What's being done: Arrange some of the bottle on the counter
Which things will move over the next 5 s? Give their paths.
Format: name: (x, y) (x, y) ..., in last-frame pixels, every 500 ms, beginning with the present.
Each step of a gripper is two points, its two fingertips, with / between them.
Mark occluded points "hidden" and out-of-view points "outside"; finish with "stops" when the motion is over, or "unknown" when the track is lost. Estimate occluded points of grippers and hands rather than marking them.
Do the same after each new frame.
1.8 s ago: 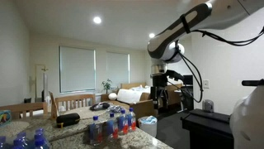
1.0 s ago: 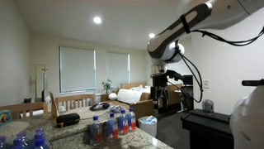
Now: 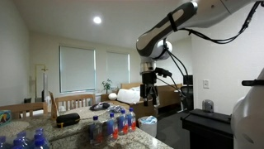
gripper: (155, 105)/(147, 107) (134, 99)/(126, 102) (103, 107)/(88, 113) (76, 116)/(53, 120) (59, 129)/(33, 135) (50, 139)/(32, 144) (46, 142)/(40, 144) (47, 142)/(41, 144) (54, 139)/(36, 146) (53, 141)/(32, 147) (46, 144)/(35, 147)

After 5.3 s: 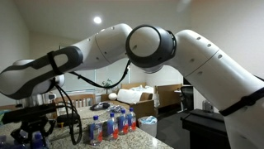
Fiji water bottle with blue cap: (39, 145) (47, 144) (82, 132) (114, 118) (136, 109) (143, 109) (141, 115) (140, 119) (141, 122) stops
gripper: (45, 145)/outside (52, 143)/(42, 147) (83, 119)/(76, 121) (115, 105)/(110, 107) (143, 97)/(140, 98) (146, 100)/(142, 101) (142, 106)/(138, 107) (142, 110)/(138, 111) (143, 112)/(139, 113) stops

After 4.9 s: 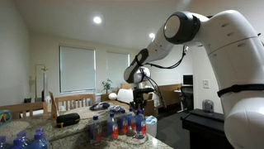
Fiji water bottle with blue cap: (19, 146) (19, 146) (19, 146) (19, 146) (19, 146) (19, 146) (19, 146) (19, 146) (19, 146) (20, 145) (35, 142)
gripper: (142, 114)/(138, 115) (143, 115)/(139, 117) (144, 114)/(137, 116) (142, 104)/(132, 107) (118, 93)/(105, 95) (82, 110)/(61, 115) (53, 129)/(24, 137) (33, 143)/outside (25, 147)/outside (26, 147)/outside (38, 128)/(29, 131)

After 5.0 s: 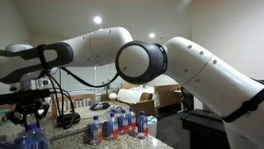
Fiji water bottle with blue cap: (35, 142) (67, 126) (96, 120) (116, 118) (128, 121) (131, 122) (131, 124) (132, 126) (133, 128) stops
gripper: (38, 128)/(29, 131) (71, 109)/(64, 111) (97, 108)/(92, 109) (115, 105)/(112, 106) (128, 109)/(125, 110) (130, 109)/(127, 110) (130, 112)/(127, 114) (131, 115)/(129, 117) (134, 115)/(131, 117) (134, 116)/(131, 118) (135, 113)/(130, 115)

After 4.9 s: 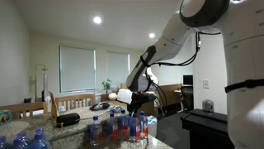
gripper: (135, 114)/(130, 116) (134, 104)/(125, 108) (114, 104)/(102, 108) (79, 112)/(55, 119) (39, 128)/(3, 141) (7, 145)/outside outside (3, 147)/outside (3, 145)/outside stops

